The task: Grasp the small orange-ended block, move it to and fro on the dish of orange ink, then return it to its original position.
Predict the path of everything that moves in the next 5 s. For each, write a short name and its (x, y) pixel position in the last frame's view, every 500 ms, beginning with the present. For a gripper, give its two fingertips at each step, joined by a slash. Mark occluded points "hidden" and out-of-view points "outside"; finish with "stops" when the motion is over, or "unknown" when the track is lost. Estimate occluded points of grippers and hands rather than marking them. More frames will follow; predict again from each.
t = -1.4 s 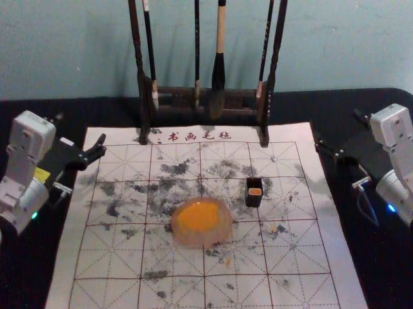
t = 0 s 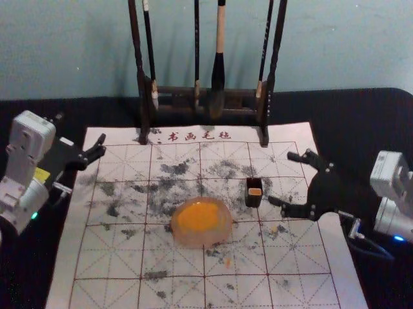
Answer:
small orange-ended block: (254, 194) (254, 194) (254, 194) (254, 194) (254, 194) (255, 193) (256, 191) (256, 186) (258, 171) (251, 167) (229, 181)
robot's right gripper: (269, 196)/(287, 154) (253, 211)/(262, 167) (246, 208)/(253, 165) (244, 204)/(251, 162) (244, 202)/(251, 163) (246, 193)/(249, 172) (248, 186)/(249, 179) (248, 182)/(250, 176) (254, 163)/(256, 157) (251, 149)/(253, 144) (216, 162)/(217, 156)

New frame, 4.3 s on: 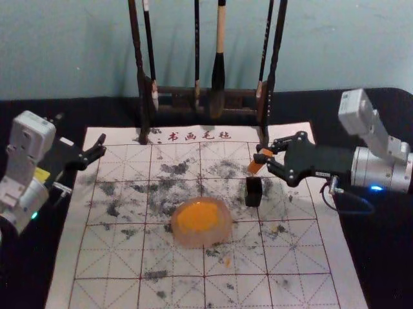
small orange-ended block: (259, 161) (238, 175) (216, 189) (206, 198) (205, 201) (208, 202) (214, 206) (211, 213) (202, 214) (198, 211) (196, 206)
robot's right gripper: (255, 154)/(257, 148) (233, 153)/(234, 148) (203, 179)/(203, 173) (197, 193)/(197, 187) (196, 196)/(196, 190) (200, 195)/(200, 188) (206, 201)/(206, 194) (205, 209)/(204, 203) (194, 210)/(193, 204) (185, 207)/(185, 201) (185, 204)/(184, 198)

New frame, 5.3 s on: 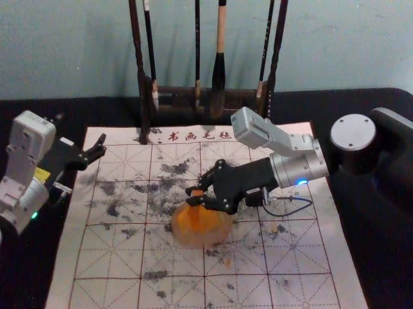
small orange-ended block: (196, 204) (203, 201) (211, 203) (212, 209) (205, 214) (197, 214) (192, 210) (195, 204) (203, 201) (209, 202) (211, 208)
robot's right gripper: (187, 199)/(187, 192) (196, 193)/(195, 187) (205, 197)/(204, 191) (206, 205)/(205, 198) (198, 211)/(197, 205) (188, 211)/(187, 205) (183, 206)/(183, 199) (186, 198)/(186, 192) (194, 194)/(194, 188) (202, 196)/(202, 190) (204, 203)/(204, 196)

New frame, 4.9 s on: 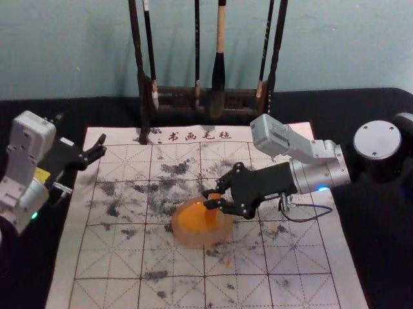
small orange-ended block: (212, 207) (209, 213) (199, 218) (193, 214) (191, 208) (195, 205) (199, 201) (203, 198) (211, 183) (234, 174) (248, 173)
robot's right gripper: (204, 201)/(204, 195) (201, 210)/(200, 203) (192, 214)/(191, 208) (185, 211)/(184, 205) (183, 203)/(183, 197) (190, 198)/(189, 191) (196, 197)/(195, 190) (196, 193)/(195, 186) (201, 178)/(201, 172) (227, 167)/(227, 160) (250, 169)/(251, 162)

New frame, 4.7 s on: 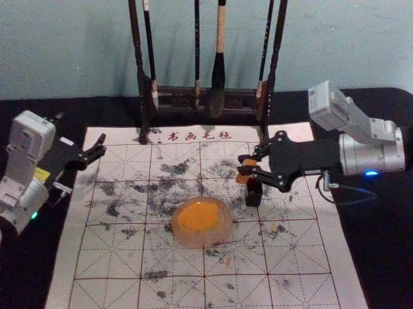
small orange-ended block: (246, 171) (250, 173) (254, 176) (259, 178) (257, 182) (256, 185) (256, 188) (256, 192) stops
robot's right gripper: (239, 166)/(239, 160) (255, 170)/(255, 164) (255, 171)/(256, 165) (252, 171)/(252, 165) (250, 176)/(250, 170) (249, 180)/(250, 174) (248, 182)/(249, 172) (246, 191)/(250, 163) (243, 187)/(250, 148) (262, 144)/(288, 115) (277, 159)/(310, 139)

